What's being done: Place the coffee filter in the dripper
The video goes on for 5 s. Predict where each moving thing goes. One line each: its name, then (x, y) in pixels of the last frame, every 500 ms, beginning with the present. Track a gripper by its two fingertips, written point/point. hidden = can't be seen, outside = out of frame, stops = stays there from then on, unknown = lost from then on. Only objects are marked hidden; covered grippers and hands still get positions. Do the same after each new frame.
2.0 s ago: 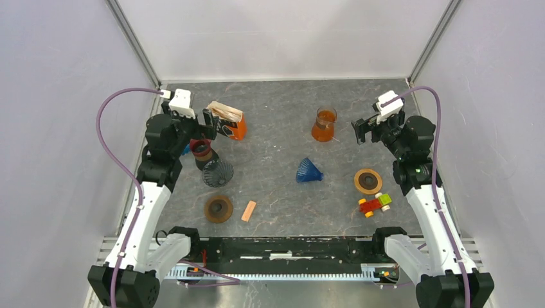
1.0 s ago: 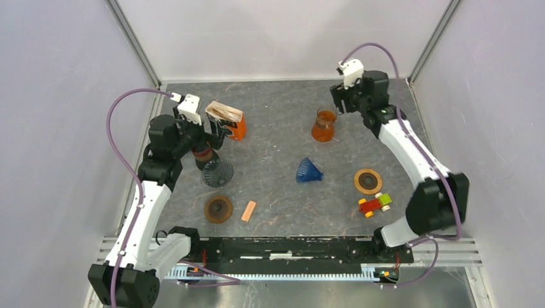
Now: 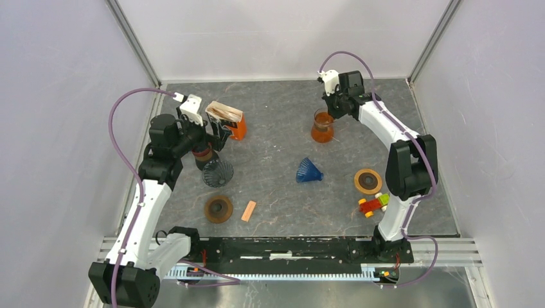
amber glass carafe: (323, 126) (302, 155) (283, 182) stops
light wooden ring holder: (368, 181) (368, 181) (368, 181) (368, 181) (368, 181) (368, 181) (368, 181) (357, 165) (332, 132) (311, 124) (303, 122)
robot's left gripper: (208, 122)/(230, 130) (199, 116)/(223, 122) (198, 113)/(221, 118) (199, 115)/(222, 121) (200, 119)/(223, 125) (202, 118)/(225, 125) (204, 119)/(226, 127) (205, 120)/(227, 127) (245, 114)/(263, 125) (283, 123)/(296, 124) (295, 127)/(304, 126)
robot's right gripper: (330, 112)/(330, 112) (302, 118)/(302, 118) (283, 167)/(283, 167) (281, 169)/(281, 169) (285, 169)/(290, 148) (345, 181)/(356, 165) (357, 192)/(367, 178) (357, 188)/(361, 182) (321, 143)/(324, 136) (298, 137)/(300, 128) (300, 136)/(303, 127)

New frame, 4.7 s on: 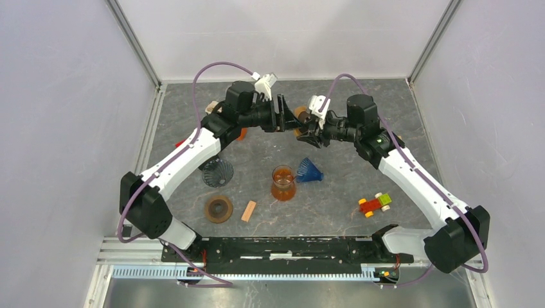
light wooden ring holder: (302, 121) (303, 123) (304, 123) (301, 124) (285, 124) (278, 146) (282, 156) (290, 139) (298, 128) (299, 128) (296, 131)
robot's left gripper: (291, 125)/(303, 125) (295, 126)/(304, 125) (299, 123)/(303, 123) (301, 124)/(302, 124) (285, 121)/(286, 122) (270, 146)/(270, 148) (274, 158)/(274, 160) (270, 131)/(278, 150) (265, 126)/(276, 117) (281, 130)/(286, 116) (285, 130)/(288, 122)
robot's right gripper: (298, 135)/(301, 127) (301, 136)/(304, 128) (301, 137)/(305, 128) (301, 137)/(305, 129) (307, 146)/(315, 126) (305, 156)/(307, 133) (293, 167)/(291, 154) (297, 143)/(297, 143) (310, 135)/(311, 134) (306, 133)/(306, 133) (304, 135)/(304, 134)

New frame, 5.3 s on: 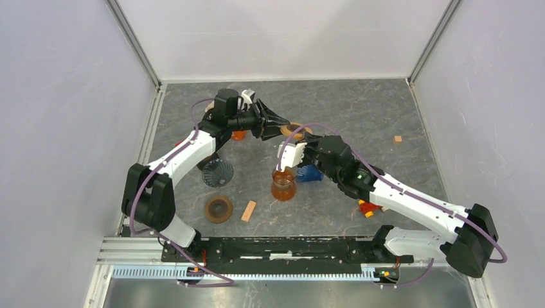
light wooden ring holder: (295, 131) (295, 131) (293, 133) (292, 134) (293, 134) (290, 133) (282, 163) (282, 166) (283, 169) stops
robot's left gripper: (286, 131)/(290, 123) (288, 131)/(289, 128) (285, 133)/(286, 129) (283, 134)/(285, 129) (283, 133)/(285, 130) (280, 129)/(281, 127) (274, 159)/(274, 158) (275, 162)/(275, 161) (275, 163)/(276, 163) stops
robot's right gripper: (303, 135)/(303, 134) (302, 135)/(302, 134) (301, 136)/(301, 135) (300, 137)/(301, 136) (299, 143)/(300, 137) (300, 154)/(304, 136) (305, 173)/(307, 152) (300, 188)/(300, 164) (295, 184)/(297, 162) stops

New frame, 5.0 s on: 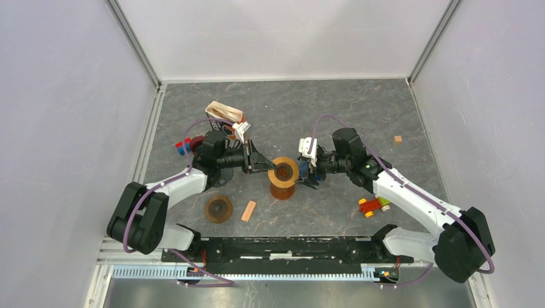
blue ribbed cone dripper: (308, 172) (308, 172) (308, 172) (308, 172) (308, 172) (308, 172) (308, 172) (309, 172) (315, 174) (324, 177) (332, 178)
robot's left gripper: (275, 167)/(276, 166) (273, 168)/(276, 166) (272, 166)/(275, 164) (265, 159)/(270, 157) (259, 157)/(265, 154) (259, 156)/(265, 153) (253, 146)/(263, 143) stops
robot's right gripper: (295, 181)/(297, 160) (297, 183)/(299, 161) (298, 185)/(300, 163) (298, 187)/(299, 166) (293, 183)/(295, 163) (299, 182)/(301, 161) (306, 172)/(315, 154) (304, 164)/(314, 150) (310, 167)/(319, 153) (324, 174)/(331, 162) (337, 174)/(341, 167)

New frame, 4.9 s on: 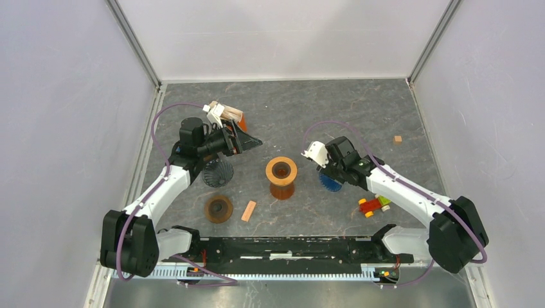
blue ribbed cone dripper: (331, 178) (335, 174) (326, 159) (305, 138) (296, 136) (294, 145) (291, 151) (288, 157) (285, 157) (284, 154) (282, 147)
robot's left gripper: (250, 145)/(261, 142) (250, 144)/(261, 142) (248, 124)/(262, 127) (271, 129)/(284, 139) (277, 134)/(286, 138) (274, 132)/(287, 142) (271, 145)/(279, 159) (275, 149)/(281, 155) (266, 145)/(275, 151) (267, 145)/(275, 149) (269, 141)/(276, 143)
robot's right gripper: (336, 174)/(340, 167) (343, 172)/(344, 170) (335, 131)/(335, 131) (309, 121)/(309, 121) (302, 128)/(302, 128) (300, 133)/(300, 133) (295, 149)/(295, 149) (292, 150)/(292, 150) (291, 149)/(291, 149) (289, 147)/(289, 147) (288, 140)/(288, 140)

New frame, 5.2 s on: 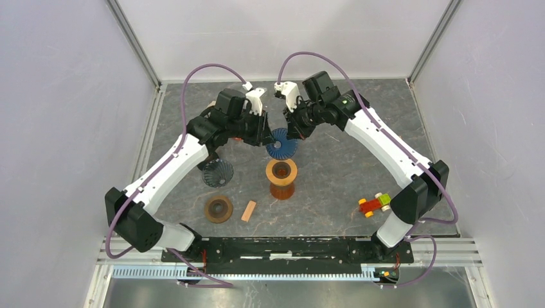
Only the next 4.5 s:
blue ribbed cone dripper: (281, 144) (277, 139) (277, 142) (278, 149) (279, 155) (279, 158) (280, 159) (280, 163) stops
robot's left gripper: (271, 139)/(274, 140) (270, 132)/(272, 133) (267, 129)/(268, 129) (272, 136)/(272, 136) (277, 151)/(277, 152) (277, 152)/(277, 153) (276, 154)/(277, 154) (277, 157)/(277, 157) stops
robot's right gripper: (287, 137)/(287, 137) (286, 132)/(286, 132) (279, 136)/(283, 131) (288, 143)/(295, 125) (297, 172)/(296, 148) (291, 180)/(287, 166) (286, 172)/(286, 172) (285, 176)/(285, 176) stops

